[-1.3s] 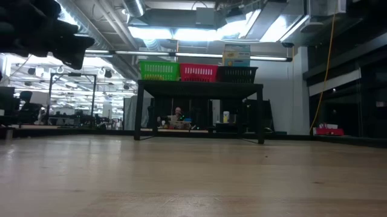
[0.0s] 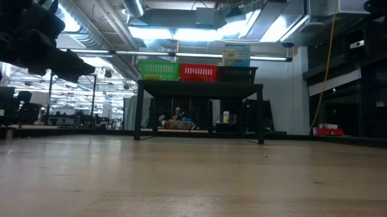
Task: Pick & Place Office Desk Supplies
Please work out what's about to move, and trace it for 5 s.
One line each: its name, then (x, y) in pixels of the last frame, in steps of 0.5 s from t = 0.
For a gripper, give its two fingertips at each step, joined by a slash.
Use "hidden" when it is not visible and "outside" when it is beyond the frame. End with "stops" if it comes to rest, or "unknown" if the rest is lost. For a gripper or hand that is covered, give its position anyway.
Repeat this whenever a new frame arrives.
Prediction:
left gripper: (77, 82)/(95, 69) (75, 71)/(94, 49) (75, 67)/(93, 42) (76, 69)/(92, 44) (76, 71)/(91, 47) stops
right gripper: outside outside outside outside outside (336, 60)/(330, 39) (327, 64)/(322, 43) (327, 69)/(322, 44) stops

